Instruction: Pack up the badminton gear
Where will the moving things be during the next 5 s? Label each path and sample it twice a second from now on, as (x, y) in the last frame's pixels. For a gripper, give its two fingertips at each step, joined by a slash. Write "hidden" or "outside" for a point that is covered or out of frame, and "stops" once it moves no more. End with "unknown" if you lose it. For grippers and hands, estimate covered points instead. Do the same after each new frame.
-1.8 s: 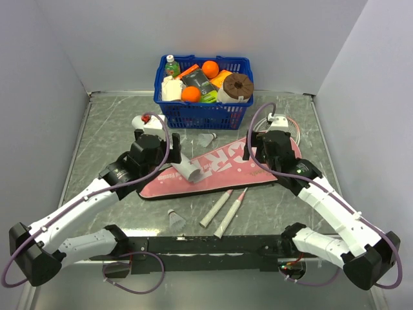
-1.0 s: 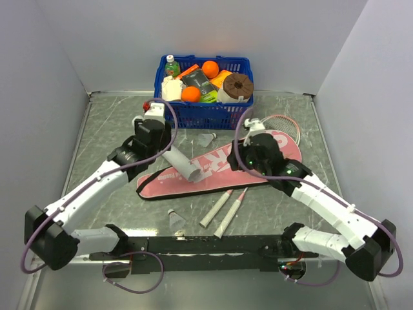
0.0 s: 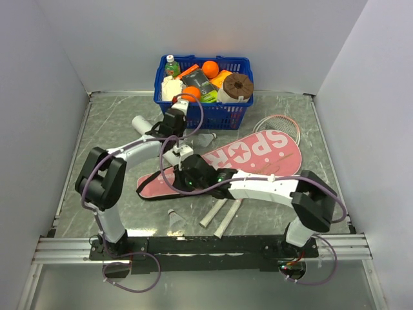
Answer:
white shuttlecock tube: (166, 148) (166, 148) (160, 158) (154, 165) (152, 153) (149, 144) (148, 139) (148, 140) (148, 141) (152, 146) (162, 168)
robot's left gripper: (177, 130)/(177, 130) (177, 136)/(177, 136) (173, 142)/(173, 142) (161, 148)/(171, 149) (164, 149)/(183, 157) (167, 135)/(182, 151) (169, 128)/(179, 145) (171, 131)/(179, 148) (174, 132)/(179, 143) (174, 138)/(179, 152) (186, 152)/(193, 167)
robot's right gripper: (173, 185)/(173, 185) (178, 182)/(178, 182) (190, 169)/(190, 169) (195, 167)/(195, 167) (194, 168)/(206, 166) (207, 177)/(221, 172) (211, 182)/(224, 177) (210, 184)/(223, 179) (211, 186)/(225, 181) (215, 187)/(228, 181) (228, 186)/(240, 178)

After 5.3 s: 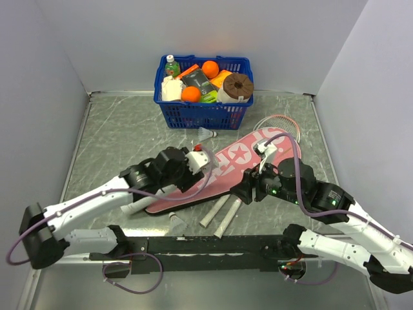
white shuttlecock tube: (169, 187) (171, 204) (172, 209) (172, 209) (172, 209) (173, 210) (175, 211) (173, 213) (171, 212) (169, 208) (167, 205)
clear plastic tube lid: (215, 164) (218, 181) (218, 185) (216, 185) (216, 185) (220, 187) (226, 187) hidden (277, 192) (278, 196) (279, 199)
robot's left gripper: (186, 165)/(195, 179) (191, 188)/(198, 203) (191, 191)/(198, 207) (189, 189)/(196, 205) (188, 189)/(195, 205) (193, 192)/(200, 209) (196, 192)/(203, 209) (192, 196)/(199, 213) (190, 193)/(197, 210) (184, 187)/(193, 203) (181, 183)/(191, 198)
robot's right gripper: (230, 189)/(240, 181) (218, 192)/(225, 184) (215, 185)/(220, 180) (212, 188)/(215, 183) (211, 188)/(211, 188) (217, 191)/(217, 191) (225, 189)/(225, 189) (235, 173)/(235, 173) (272, 186)/(272, 186) (272, 190)/(278, 194) (254, 169)/(262, 172)

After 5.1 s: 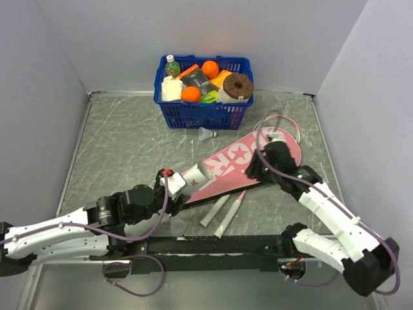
white shuttlecock tube: (166, 204) (157, 196) (151, 192) (149, 192) (150, 192) (151, 192) (154, 193) (160, 196) (171, 203) (173, 209) (173, 212)
white shuttlecock: (177, 223) (177, 223) (177, 223) (176, 222) (177, 221) (178, 218) (181, 215) (202, 207) (243, 192) (247, 193) (236, 194)
robot's left gripper: (179, 181)/(190, 196) (166, 171)/(181, 181) (152, 167)/(170, 172) (150, 167)/(167, 173) (151, 168)/(168, 174) (154, 168)/(171, 174) (155, 168)/(173, 174) (167, 169)/(183, 178) (190, 178)/(198, 193) (198, 191)/(204, 208) (197, 196)/(202, 214)
robot's right gripper: (246, 172)/(255, 174) (206, 213)/(214, 208) (182, 232)/(191, 231) (166, 230)/(176, 233) (169, 218)/(179, 223) (179, 207)/(186, 210) (181, 208)/(181, 208) (197, 199)/(197, 199) (249, 187)/(249, 187) (248, 189)/(248, 189) (231, 191)/(231, 191)

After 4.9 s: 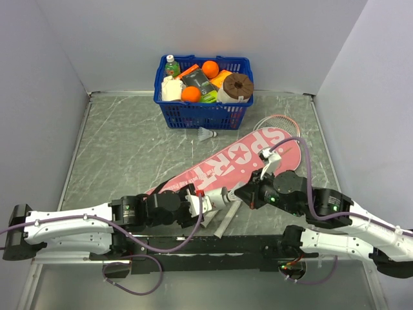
white shuttlecock tube: (173, 212) (171, 213) (167, 217) (167, 214) (167, 213) (165, 215) stops
robot's left gripper: (197, 195)/(202, 213) (194, 195)/(200, 213) (189, 201)/(194, 219) (190, 194)/(197, 212) (186, 192)/(194, 210) (185, 196)/(191, 215) (186, 197)/(192, 216) stops
robot's right gripper: (234, 191)/(234, 191) (219, 196)/(219, 196) (203, 205)/(208, 202) (226, 172)/(238, 169) (201, 152)/(216, 149) (190, 140)/(203, 137) (196, 135)/(209, 132) (200, 130)/(208, 128) (200, 130)/(206, 129) (202, 129)/(205, 129) (205, 129)/(205, 129)

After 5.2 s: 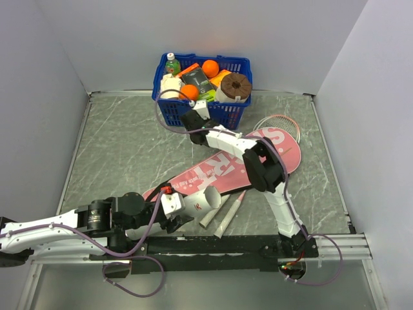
white shuttlecock: hidden hidden hidden hidden hidden hidden hidden (246, 189) (231, 204) hidden hidden
robot's left gripper: (188, 198)/(194, 217) (188, 197)/(194, 216) (187, 196)/(194, 214) (188, 196)/(195, 214) (188, 196)/(195, 214) (187, 193)/(195, 210) (189, 189)/(196, 206) (189, 193)/(194, 211) (192, 196)/(196, 214) stops
robot's right gripper: (211, 133)/(211, 133) (215, 152)/(216, 151) (214, 151)/(226, 148) (219, 144)/(229, 140) (225, 141)/(225, 141) (228, 134)/(228, 134) (252, 149)/(252, 149) (249, 188)/(249, 188) (233, 202)/(233, 202) (214, 201)/(214, 201) (205, 204)/(208, 203)

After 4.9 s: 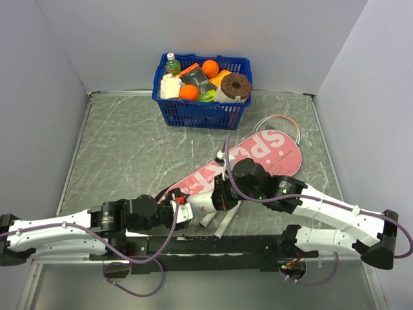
clear plastic tube lid: hidden (279, 199) (279, 199) (279, 199) (279, 199) (278, 199) (277, 197) (272, 191) (257, 189) (234, 199) (223, 201)
robot's right gripper: (207, 205)/(207, 205) (217, 192)/(230, 186) (260, 179)/(276, 184) (266, 189)/(277, 195) (267, 190)/(275, 194) (269, 196)/(275, 199) (272, 197)/(272, 197) (271, 189)/(271, 189) (248, 188)/(248, 188) (231, 199)/(231, 199) (220, 200)/(220, 200)

